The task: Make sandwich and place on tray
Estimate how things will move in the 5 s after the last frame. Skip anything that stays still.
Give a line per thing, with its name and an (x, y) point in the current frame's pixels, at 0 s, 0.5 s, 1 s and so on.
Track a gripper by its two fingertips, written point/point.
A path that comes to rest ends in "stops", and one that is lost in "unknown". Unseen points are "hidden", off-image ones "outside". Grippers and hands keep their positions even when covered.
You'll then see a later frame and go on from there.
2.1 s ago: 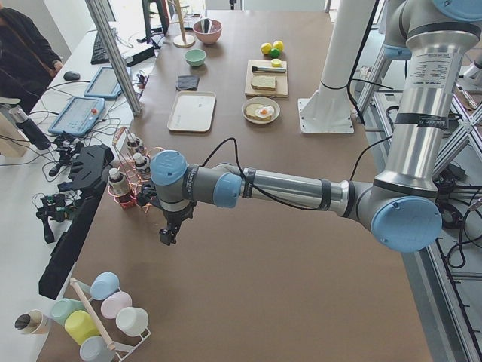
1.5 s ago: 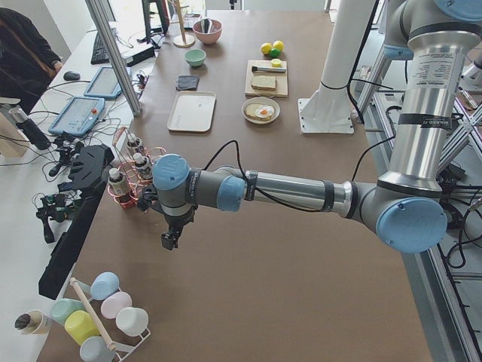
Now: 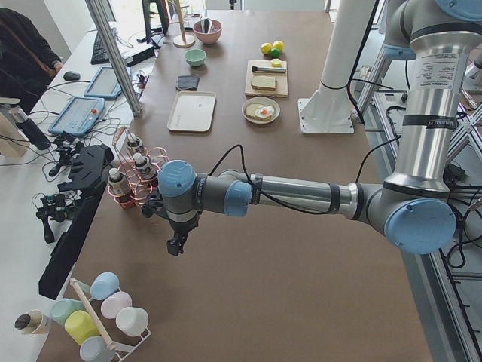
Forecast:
robot's left gripper: (181, 251)/(195, 227) (180, 251)/(194, 227) (180, 251)/(194, 227) (180, 251)/(194, 227) (180, 251)/(194, 227) (180, 251)/(194, 227) (179, 250)/(194, 226) (176, 238)/(192, 215) (164, 192)/(185, 176) (168, 169)/(185, 152) (176, 145)/(189, 128)
robot's right gripper: (232, 13)/(235, 6) (232, 12)/(234, 6) (232, 13)/(235, 6) (232, 13)/(235, 6) (232, 13)/(235, 7) (233, 13)/(235, 7) (234, 13)/(236, 7) (234, 13)/(237, 7) (234, 12)/(236, 6) (225, 14)/(227, 9) (217, 28)/(219, 23)

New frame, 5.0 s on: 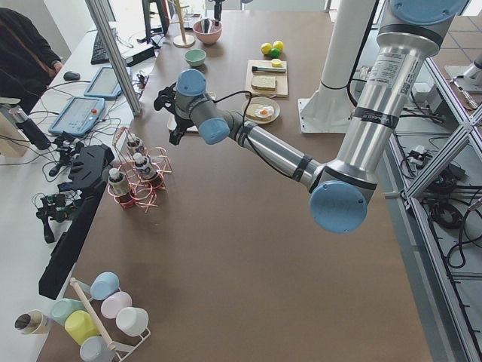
robot's left gripper: (176, 144)/(189, 127) (178, 144)/(190, 127) (186, 145)/(195, 126) (201, 142)/(209, 125) (200, 138)/(208, 121) stops
robot's right gripper: (217, 29)/(218, 25) (222, 47)/(223, 42) (233, 60)/(233, 56) (237, 61)/(238, 57) (246, 70)/(247, 67) (255, 78)/(256, 74) (260, 80)/(260, 76) (263, 81)/(263, 77) (264, 82)/(264, 78) stops

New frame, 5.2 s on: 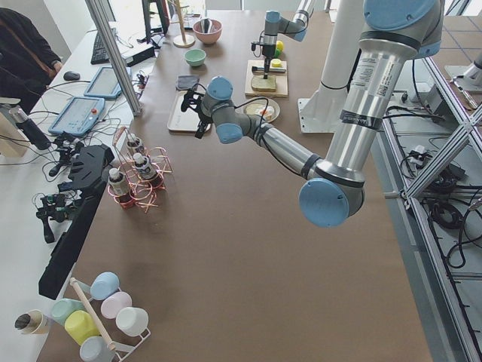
plain bread slice: (264, 82) (259, 77) (258, 85) (258, 94) (258, 101) (259, 106) (260, 107) (260, 108) (260, 108) hidden hidden
robot's left gripper: (198, 136)/(205, 120) (197, 136)/(204, 120) (197, 137)/(205, 120) (197, 138)/(205, 121) (198, 138)/(205, 121) (198, 138)/(205, 121) (198, 138)/(206, 121) (198, 138)/(206, 121) (202, 130)/(208, 112) (220, 117)/(223, 100) (238, 116)/(241, 100)
robot's right gripper: (264, 81)/(264, 81) (260, 75)/(260, 75) (255, 79)/(255, 79) (258, 91)/(258, 91) (258, 100)/(258, 100) (260, 103)/(260, 103) (261, 105)/(261, 104) (257, 95)/(258, 94) (242, 77)/(245, 76) (229, 58)/(232, 55) (230, 38)/(232, 34)

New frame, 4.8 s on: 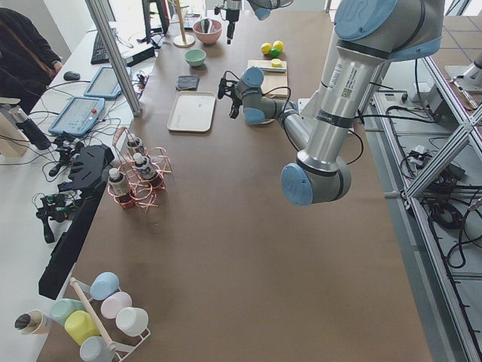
plain bread slice: hidden hidden (260, 108) (260, 108) (260, 108) (260, 108) (260, 108) (259, 107) (258, 105) (253, 99) (245, 90)
round white plate: (261, 110) (261, 110) (261, 110) (261, 110) (261, 110) (261, 110) (261, 110) (261, 109) (260, 108) (256, 103) (247, 93)
bread slice with fried egg: hidden hidden (260, 112) (260, 112) (260, 112) (260, 112) (260, 112) (260, 111) (260, 110) hidden (246, 94)
robot's left gripper: (230, 116)/(233, 99) (248, 118)/(251, 103) (254, 121)/(256, 112) (253, 127)/(254, 120) (253, 128)/(254, 121) (255, 127)/(256, 120) (257, 127)/(258, 121) (258, 124)/(258, 123) (255, 123)/(255, 122) (252, 119)/(252, 118) (247, 109)/(247, 108)
robot's right gripper: (228, 47)/(230, 42) (232, 32)/(233, 27) stops

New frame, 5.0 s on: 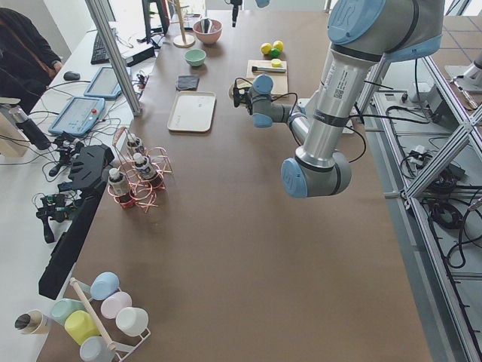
plain bread slice: (244, 89) (227, 88) (210, 86) (197, 90) (191, 95) (191, 100) (191, 104) stops
round white plate: (246, 92) (229, 90) (212, 88) (198, 93) (193, 98) (192, 103) stops
bread slice with fried egg: (246, 94) (228, 92) (211, 90) (198, 95) (192, 100) (192, 105) (192, 109) (192, 109) (192, 109) (192, 109) hidden
robot's left gripper: (247, 108)/(247, 107) (237, 101)/(237, 101) (219, 101)/(219, 101) (204, 107)/(204, 106) (199, 112)/(198, 112) (198, 117)/(198, 116) (198, 119)/(197, 117) (196, 123)/(191, 109) (188, 118)/(183, 102) (188, 129)/(188, 111) (178, 146)/(185, 129)
robot's right gripper: (233, 30)/(234, 25) (233, 30)/(234, 25) (234, 30)/(235, 25) (234, 29)/(235, 25) (233, 29)/(235, 24) (233, 29)/(235, 25) (232, 29)/(233, 25) (229, 29)/(231, 25) (226, 28)/(228, 23) (226, 24)/(228, 20) (230, 17)/(231, 11)

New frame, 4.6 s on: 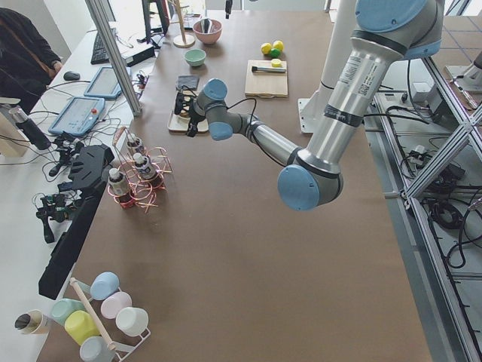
robot's left gripper: (187, 134)/(189, 117) (175, 148)/(183, 131) (162, 173)/(173, 156) (155, 200)/(171, 181) (158, 241)/(175, 218) (166, 261)/(183, 237) (171, 269)/(186, 244) (171, 269)/(187, 244) (172, 262)/(187, 237) stops
robot's right gripper: (227, 22)/(229, 17) (231, 15)/(232, 10) (236, 13)/(236, 7) (239, 11)/(239, 6) (238, 11)/(239, 5) (238, 11)/(239, 5) (233, 6)/(234, 0) stops

